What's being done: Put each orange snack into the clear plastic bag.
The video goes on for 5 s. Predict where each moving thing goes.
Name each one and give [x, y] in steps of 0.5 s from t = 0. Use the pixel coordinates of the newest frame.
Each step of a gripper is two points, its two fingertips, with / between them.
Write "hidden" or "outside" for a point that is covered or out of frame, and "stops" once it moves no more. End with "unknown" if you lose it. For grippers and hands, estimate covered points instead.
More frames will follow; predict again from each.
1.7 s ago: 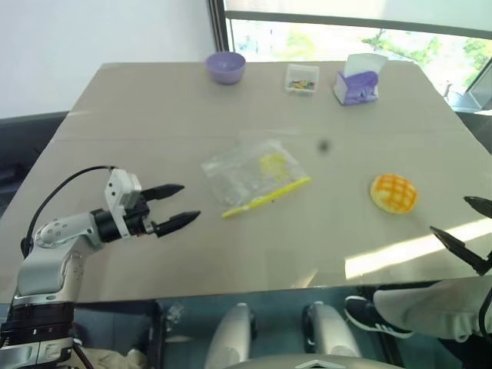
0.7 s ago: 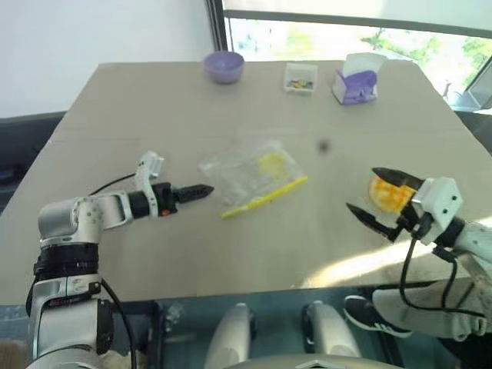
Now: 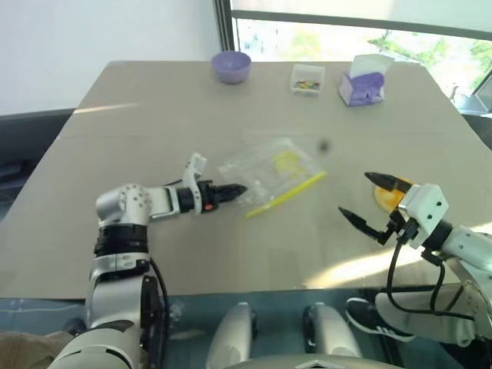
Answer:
clear plastic bag with yellow zipper: [271, 175] [274, 165] [278, 154] [281, 151] [287, 150] [292, 150] [291, 149] [290, 147] [290, 146] [293, 146] [295, 145]
left gripper: [248, 188]/[245, 190] [253, 173]/[252, 175] [259, 158]/[258, 160] [258, 155]/[260, 163] [256, 157]/[262, 173] [256, 160]/[267, 183] [260, 161]/[271, 184] [265, 162]/[276, 184] [269, 160]/[281, 182] [268, 156]/[276, 171] [266, 152]/[270, 160]
right gripper: [364, 174]/[338, 207] [347, 164]/[324, 195] [329, 154]/[310, 183] [325, 152]/[315, 169] [326, 148]/[320, 156] [327, 143]/[324, 145] [324, 140]/[321, 142] [321, 137]/[318, 139] [318, 135]/[316, 137] [321, 141]/[318, 144] [323, 148]/[320, 151]

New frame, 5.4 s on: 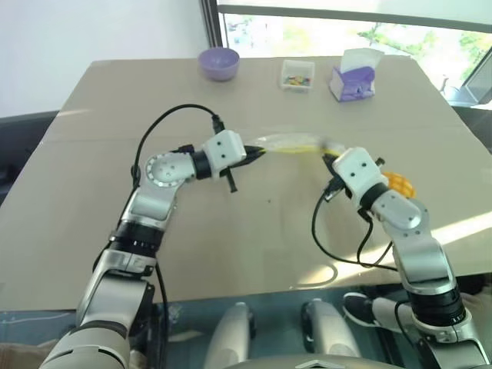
clear plastic bag with yellow zipper: [298, 145] [298, 147] [298, 150] [296, 157] [293, 159] [298, 161] [300, 155] [300, 145] [298, 144] stops
round orange bun: [392, 191] [392, 191] [392, 191] [391, 191] [389, 191] [391, 191] [392, 192] [397, 192] [401, 189] [395, 188] [372, 192]
left gripper: [265, 148]/[266, 151] [269, 150]/[269, 153] [272, 154]/[273, 157] [276, 166]/[276, 169] [274, 167]/[275, 170] [272, 165]/[273, 168] [276, 159]/[277, 163] [272, 154]/[273, 157] stops
right gripper: [325, 154]/[322, 157] [315, 155]/[311, 158] [310, 153]/[307, 157] [319, 159]/[315, 163] [312, 167]/[304, 179] [317, 155]/[302, 185] [339, 154]/[319, 183] [367, 162]/[341, 185] [397, 176]/[375, 190] [406, 183]/[386, 195] [382, 181]/[358, 196]

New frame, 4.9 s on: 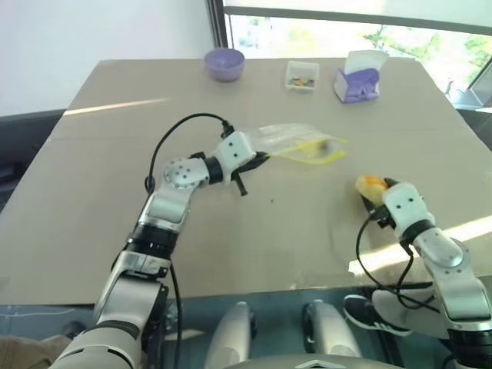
clear plastic bag with yellow zipper: [296, 143] [296, 143] [297, 144] [298, 145] [299, 150] [301, 159] stops
round orange bun: [374, 191] [365, 199] [357, 209] [356, 208] [345, 193] [327, 170] [311, 160] [298, 165] stops
left gripper: [268, 154]/[270, 157] [269, 155]/[271, 158] [270, 155]/[271, 158] [270, 155]/[271, 158] [274, 161]/[276, 164] [282, 171]/[282, 174] [281, 170]/[282, 174] [272, 155]/[274, 158] stops
right gripper: [384, 179]/[361, 194] [375, 188]/[349, 201] [367, 194]/[337, 210] [367, 203]/[347, 213] [355, 192]/[341, 199] [338, 171]/[324, 179] [332, 156]/[314, 171] [340, 150]/[311, 178] [347, 160]/[332, 181] [352, 157]/[334, 186] [352, 159]/[340, 179]

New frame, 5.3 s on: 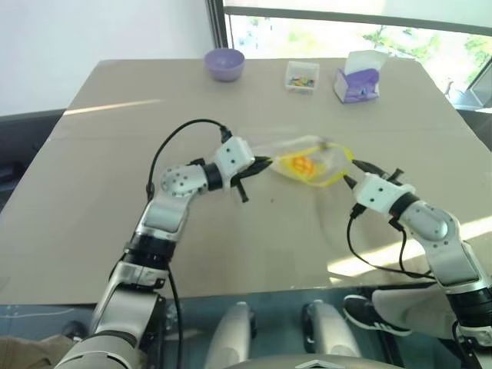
clear plastic bag with yellow zipper: [304, 160] [299, 163] [294, 166] [292, 168] [292, 169] [293, 169] [291, 177] [290, 180] [291, 178] [291, 177] [290, 173]
round orange bun: [299, 167] [294, 170] [292, 171] [291, 173] [292, 173] [293, 173] [289, 179] [287, 181] [288, 180] stops
left gripper: [271, 158]/[273, 161] [267, 167]/[268, 170] [264, 172]/[265, 175] [264, 175]/[264, 178] [264, 176]/[265, 179] [266, 176]/[267, 179] [261, 185]/[262, 188] [259, 185]/[260, 188] [261, 179]/[263, 182] [263, 177]/[264, 180] [264, 175]/[264, 178]
right gripper: [351, 160]/[344, 175] [351, 161]/[342, 177] [352, 160]/[342, 174] [351, 163]/[341, 176] [346, 164]/[337, 177] [341, 169]/[337, 177] [336, 185]/[335, 194] [341, 192]/[335, 207] [342, 189]/[336, 209] [338, 187]/[332, 208] [335, 188]/[332, 198]

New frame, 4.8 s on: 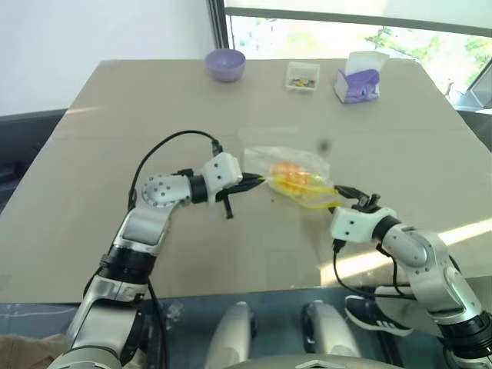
clear plastic bag with yellow zipper: [291, 176] [299, 169] [310, 163] [304, 164] [302, 168] stops
round orange bun: [289, 178] [299, 175] [308, 167] [305, 164] [305, 169] stops
left gripper: [264, 177]/[264, 180] [268, 158]/[269, 162] [273, 149]/[274, 152] [271, 171]/[272, 174] [272, 169]/[273, 172] [273, 168]/[274, 171] [272, 169]/[273, 172] [272, 169]/[273, 172] [273, 169]/[275, 172] [273, 171]/[274, 174] [271, 171]/[271, 175]
right gripper: [334, 186]/[328, 207] [347, 165]/[347, 171] [360, 147]/[360, 152] [339, 169]/[338, 177] [307, 164]/[304, 177] [281, 158]/[277, 176] [278, 157]/[275, 174] [275, 163]/[275, 174] [278, 168]/[278, 174] [296, 173]/[295, 178] [326, 177]/[325, 182]

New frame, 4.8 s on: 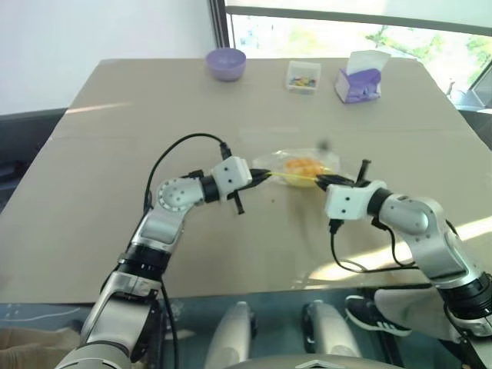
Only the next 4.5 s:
clear plastic bag with yellow zipper: [299, 169] [298, 168] [298, 172] [298, 176] [299, 174] [304, 168] [308, 163] [309, 147] [300, 169] [300, 181]
round orange bun: [304, 172] [304, 172] [301, 174] [297, 176] [298, 175] [304, 171] [309, 167] [312, 151] [304, 171] [304, 178]
left gripper: [271, 171]/[271, 175] [271, 171]/[271, 175] [267, 169]/[268, 172] [263, 166]/[264, 169] [263, 159]/[264, 162] [264, 149]/[265, 152] [265, 138]/[267, 141] [267, 125]/[269, 129] [258, 181]/[261, 189] [227, 181]/[239, 210]
right gripper: [316, 176]/[315, 181] [341, 178]/[341, 183] [351, 182]/[345, 198] [361, 186]/[350, 212] [364, 177]/[353, 201] [363, 164]/[356, 179] [361, 150]/[358, 157] [359, 126]/[358, 132] [353, 182]/[349, 193] [382, 195]/[361, 225]

